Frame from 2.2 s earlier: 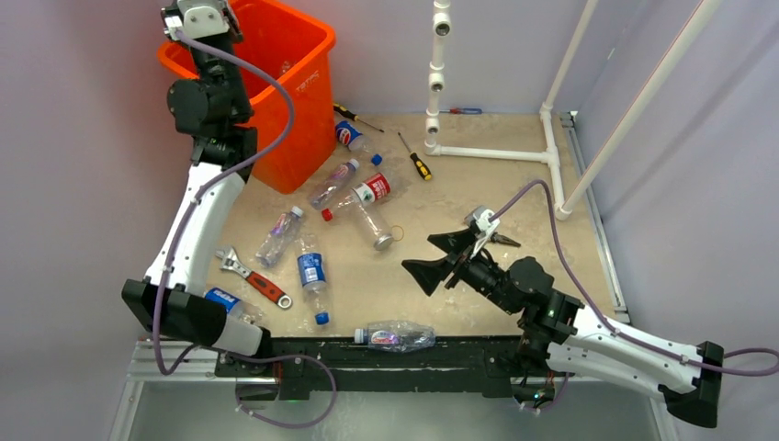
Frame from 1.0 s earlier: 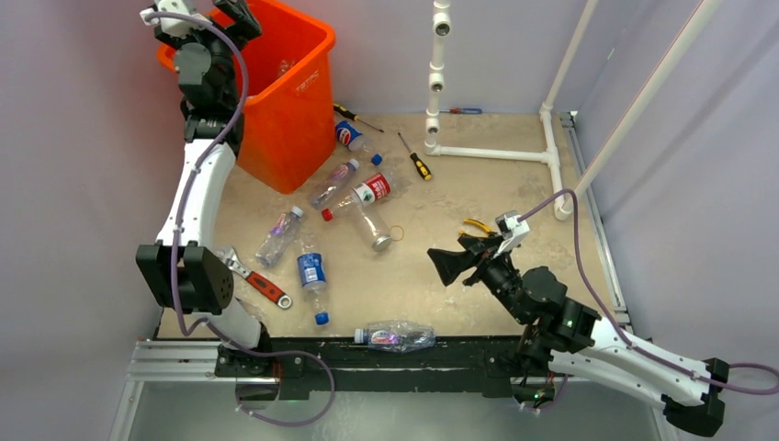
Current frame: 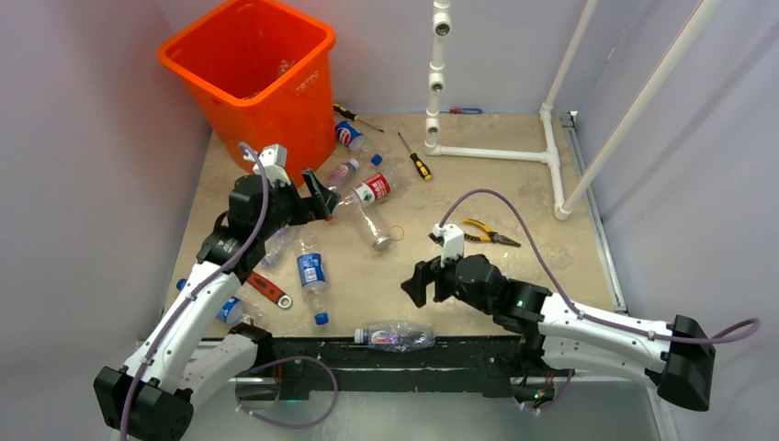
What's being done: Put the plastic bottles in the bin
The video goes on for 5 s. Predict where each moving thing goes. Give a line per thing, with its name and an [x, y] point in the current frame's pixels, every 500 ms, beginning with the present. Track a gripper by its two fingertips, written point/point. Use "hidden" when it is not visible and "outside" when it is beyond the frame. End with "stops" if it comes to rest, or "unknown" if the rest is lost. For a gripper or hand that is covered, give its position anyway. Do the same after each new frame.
crumpled clear bottle with white cap: [397, 336] [397, 336] [397, 336] [399, 331] [399, 307] [403, 296] [403, 292] [402, 278] [402, 250] [402, 244] [395, 240]
robot's left gripper: [307, 200]/[338, 196] [311, 216]/[341, 210] [313, 215]/[343, 210] [317, 219]/[346, 214] [320, 216]/[348, 211] [321, 213]/[349, 208] [323, 213]/[350, 208] [324, 217]/[351, 212] [323, 176]/[348, 169] [366, 171]/[373, 181] [384, 195]/[395, 213]
robot's right gripper: [402, 284]/[428, 269] [379, 340]/[400, 312] [381, 344]/[402, 314] [389, 345]/[408, 319] [395, 310]/[405, 303] [392, 303]/[422, 289] [393, 306]/[419, 292] [393, 303]/[416, 292] [389, 267]/[409, 253] [388, 263]/[406, 244] [381, 260]/[401, 240]

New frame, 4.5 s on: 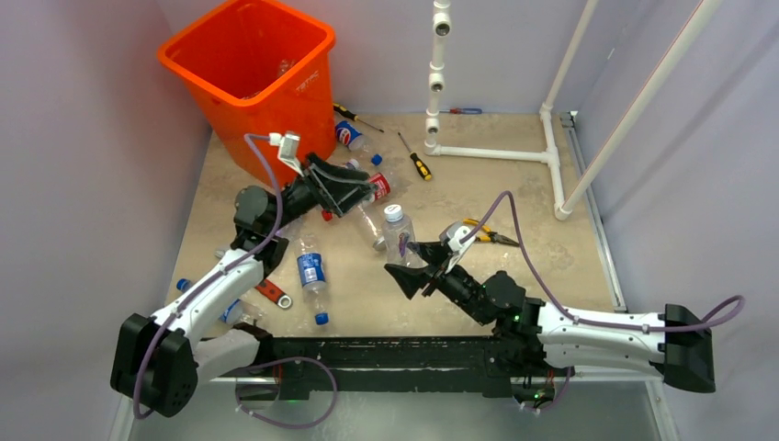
crumpled clear bottle with white cap: [402, 244] [394, 240] [393, 240] [394, 240] [394, 240] [387, 228] [351, 130] [303, 45] [260, 21] hidden hidden
robot's left gripper: [369, 174]/[377, 185] [384, 196]/[395, 213] [390, 201]/[396, 213] [395, 205]/[398, 215] [400, 210]/[402, 214] [390, 201]/[395, 207] [334, 87]/[345, 88] outside outside [227, 18]/outside [284, 84]/[320, 80]
robot's right gripper: [387, 263]/[405, 244] [381, 260]/[401, 240] [382, 259]/[401, 240] [379, 258]/[400, 239] [382, 254]/[403, 237] [384, 260]/[412, 234] [424, 254]/[446, 237] [399, 273]/[421, 253] [405, 280]/[425, 260] [405, 280]/[427, 262] [401, 265]/[430, 251]

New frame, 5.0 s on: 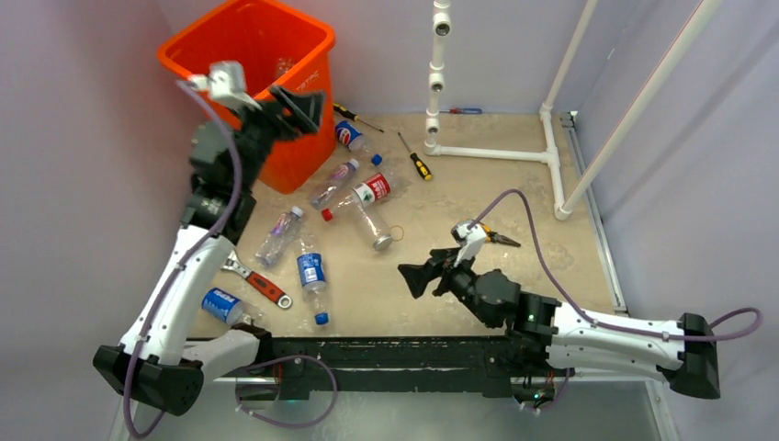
clear jar with silver lid: [372, 225] [372, 225] [371, 225] [373, 227] [377, 247] [382, 272] [386, 288] stops
robot's left gripper: [290, 97]/[325, 93] [300, 195]/[333, 189] [300, 215]/[332, 205] [304, 217]/[336, 206] [308, 216]/[339, 206] [310, 216]/[341, 207] [335, 223]/[362, 218] [345, 233]/[372, 229] [361, 227]/[386, 226] [374, 247]/[391, 247] [367, 264]/[381, 264]
robot's right gripper: [399, 265]/[429, 251] [383, 262]/[413, 249] [374, 243]/[404, 234] [361, 233]/[391, 221] [365, 233]/[389, 220] [366, 250]/[388, 232] [379, 307]/[398, 288] [381, 309]/[407, 286] [378, 301]/[385, 293] [387, 324]/[391, 320] [389, 318]/[400, 310]

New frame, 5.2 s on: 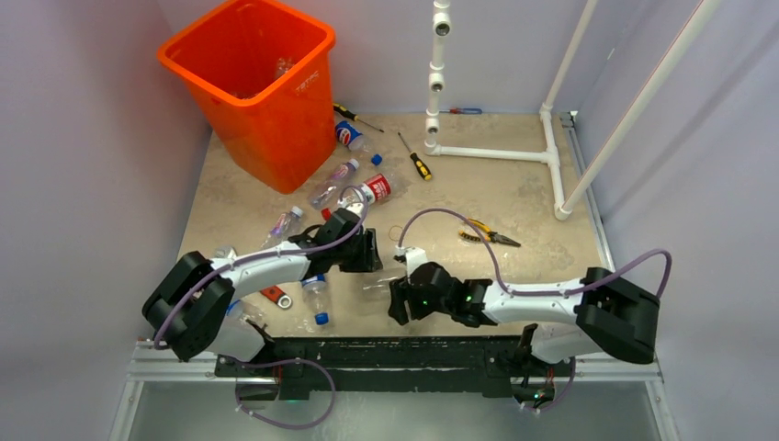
clear jar with silver lid: [388, 289] [382, 294] [384, 302] [386, 307] [391, 312] [390, 317] [391, 304] [404, 264] [406, 249] [412, 245] [413, 243]
robot's left gripper: [367, 265]/[381, 266] [368, 272]/[379, 272] [364, 274]/[375, 274] [359, 275]/[367, 275] [354, 281]/[360, 280] [351, 281]/[357, 281] [345, 261]/[353, 261] [353, 169]/[386, 183] [381, 193]/[400, 221] [396, 203]/[410, 231] [405, 212]/[416, 240]
robot's right gripper: [389, 311]/[409, 300] [384, 302]/[406, 292] [374, 290]/[398, 283] [376, 293]/[403, 286] [376, 301]/[404, 297] [364, 311]/[391, 308] [373, 309]/[399, 302] [384, 268]/[406, 248] [386, 253]/[409, 229] [391, 252]/[415, 227] [393, 249]/[418, 226]

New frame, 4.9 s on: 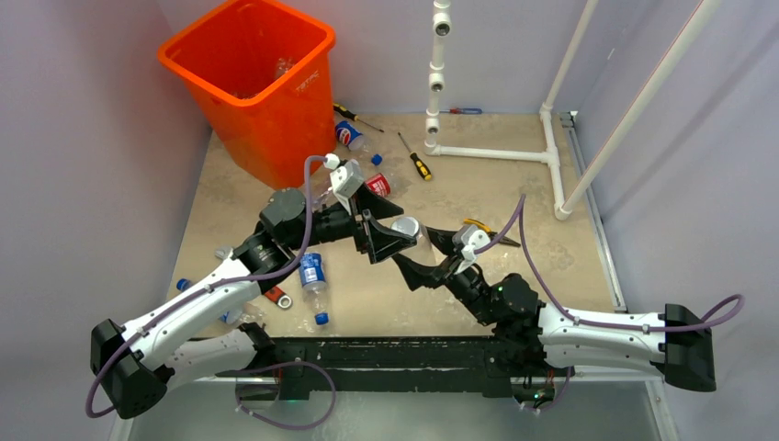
clear jar with silver lid: [413, 244] [414, 241] [412, 241] [409, 238] [388, 196] [375, 169] hidden hidden [272, 75] stops
robot's left gripper: [405, 211]/[416, 239] [408, 216]/[417, 239] [410, 218]/[417, 234] [409, 218]/[417, 234] [384, 193]/[398, 205] [311, 55]/[341, 59] [239, 5]/outside [242, 23]/[285, 11] [234, 68]/[281, 55] [283, 237]/[319, 225] [288, 264]/[320, 248]
robot's right gripper: [392, 250]/[417, 226] [393, 248]/[418, 225] [394, 248]/[419, 227] [388, 253]/[418, 228] [394, 261]/[422, 233] [390, 269]/[414, 238] [394, 276]/[416, 244] [396, 278]/[417, 246] [391, 266]/[418, 245] [371, 272]/[401, 255] [372, 277]/[400, 261]

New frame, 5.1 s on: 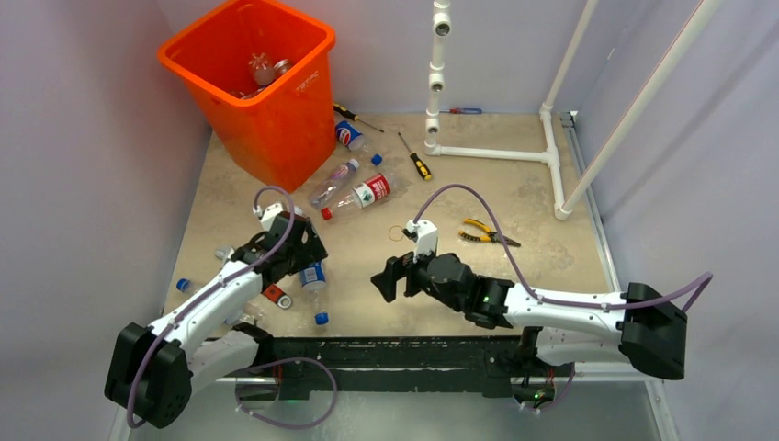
Pepsi bottle with blue cap: [313, 275] [315, 274] [322, 273] [336, 247] [348, 214] [347, 214] [346, 214] [363, 213] [384, 222] [384, 233] [378, 235]
robot's left gripper: [289, 267]/[321, 251] [304, 272]/[327, 259] [315, 266]/[329, 259] [336, 225]/[343, 217] [342, 206]/[345, 198] [341, 207]/[344, 200] [340, 208]/[343, 201] [321, 209]/[339, 192] [334, 159]/[368, 187] [356, 190]/[367, 238] [379, 214]/[376, 260]
robot's right gripper: [372, 277]/[401, 261] [375, 277]/[403, 261] [385, 270]/[414, 252] [381, 280]/[401, 257] [371, 275]/[391, 258] [360, 268]/[379, 255] [360, 266]/[370, 259] [377, 266]/[383, 262] [409, 269]/[417, 263] [417, 276]/[425, 269] [412, 271]/[419, 263]

